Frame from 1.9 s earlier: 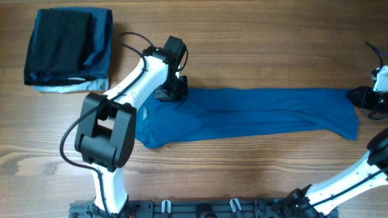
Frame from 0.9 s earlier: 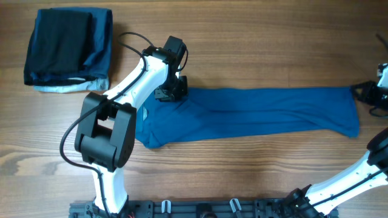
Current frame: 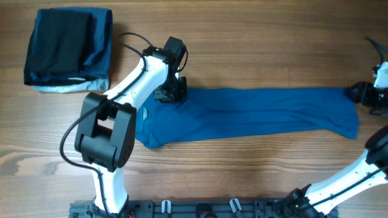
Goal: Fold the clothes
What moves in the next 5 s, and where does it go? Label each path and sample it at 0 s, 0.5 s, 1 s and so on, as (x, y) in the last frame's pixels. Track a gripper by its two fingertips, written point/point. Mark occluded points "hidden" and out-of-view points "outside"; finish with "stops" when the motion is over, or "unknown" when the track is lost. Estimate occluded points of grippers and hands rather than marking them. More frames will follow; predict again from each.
robot's left gripper: (174, 102)/(180, 101) (174, 102)/(180, 101) (174, 101)/(180, 101) (173, 101)/(179, 101) (173, 101)/(178, 101) (170, 75)/(176, 74) (145, 67)/(151, 65) (146, 71)/(152, 69) stops
robot's right gripper: (347, 92)/(359, 96) (348, 98)/(354, 100) (340, 95)/(350, 99) (346, 90)/(346, 90) (335, 75)/(348, 75) (318, 53)/(342, 56) (237, 100)/(237, 100) (231, 107)/(231, 107) (233, 127)/(233, 127) (228, 111)/(228, 111) (220, 116)/(220, 116)

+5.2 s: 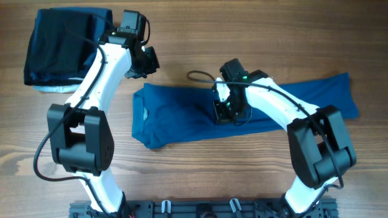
robot's left gripper: (146, 71)/(152, 69) (146, 73)/(152, 71) (146, 73)/(152, 71) (146, 73)/(152, 71) (146, 73)/(152, 71) (146, 74)/(152, 72) (141, 84)/(154, 79) (139, 87)/(154, 82) (138, 87)/(155, 82) (120, 87)/(137, 79) (118, 82)/(134, 73)
robot's right gripper: (215, 123)/(215, 123) (219, 117)/(219, 117) (246, 129)/(246, 129) (254, 117)/(254, 117) (282, 122)/(283, 122) (298, 89)/(298, 89) (362, 84)/(382, 91) (344, 97)/(347, 99) (364, 94)/(364, 94) (383, 82)/(383, 82) (299, 80)/(300, 81)

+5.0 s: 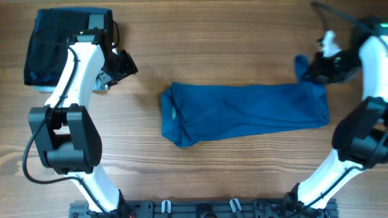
blue shirt: (244, 110) (238, 111) stops
robot's right gripper: (299, 80)/(300, 81) (250, 112)/(258, 112) (257, 92)/(277, 91) (247, 98)/(264, 97) (246, 97)/(259, 96) (251, 91)/(251, 91) (240, 94)/(256, 93) (251, 119)/(252, 119) (252, 78)/(252, 78) (244, 84)/(244, 84) (313, 74)/(330, 76)

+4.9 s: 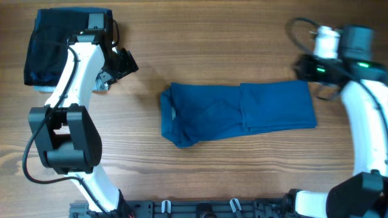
blue shirt: (236, 110) (236, 110) (236, 110) (239, 109) (241, 107) (244, 106) (241, 107) (238, 109) stops
robot's left gripper: (118, 80)/(135, 71) (117, 80)/(135, 70) (117, 81)/(136, 71) (117, 81)/(136, 71) (117, 80)/(136, 70) (117, 78)/(136, 68) (117, 78)/(136, 68) (185, 78)/(185, 78) (204, 93)/(204, 93) (202, 84)/(202, 84) (211, 80)/(211, 80)
robot's right gripper: (295, 67)/(311, 69) (310, 94)/(322, 96) (304, 98)/(304, 98) (344, 75)/(344, 75) (315, 57)/(315, 57) (236, 93)/(236, 93) (203, 109)/(213, 104) (259, 73)/(259, 73) (252, 78)/(252, 78) (251, 77)/(251, 77) (258, 101)/(258, 101)

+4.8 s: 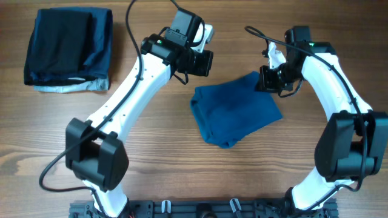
blue shirt: (235, 110) (235, 110) (235, 110) (235, 110) (235, 110) (236, 110) (237, 110) (239, 110) (240, 108) (235, 102) (231, 100)
robot's left gripper: (208, 65)/(208, 65) (212, 90)/(212, 90) (209, 63)/(209, 63) (213, 99)/(213, 99) (212, 86)/(212, 86) (186, 98)/(216, 94) (195, 124)/(223, 118) (197, 130)/(224, 124) (214, 123)/(219, 122) (207, 104)/(208, 104) (190, 87)/(216, 92)
robot's right gripper: (256, 89)/(256, 89) (260, 114)/(260, 114) (248, 118)/(248, 118) (238, 133)/(238, 133) (236, 128)/(236, 128) (311, 75)/(335, 91) (317, 77)/(341, 93) stops

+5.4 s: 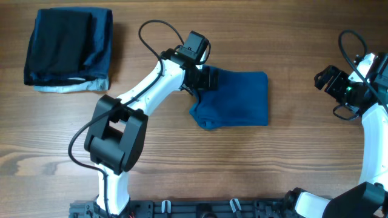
blue shirt: (230, 99) (229, 96) (227, 94) (221, 84) (189, 46) (135, 17) (84, 19) (75, 29) (72, 36) stops
robot's left gripper: (191, 85)/(218, 85) (193, 93)/(218, 94) (208, 94)/(209, 94) (201, 69)/(202, 69) (180, 39)/(181, 39) outside outside (38, 36)/(38, 35) (46, 63)/(47, 51) (5, 15)/(6, 13) (43, 55)/(43, 55)

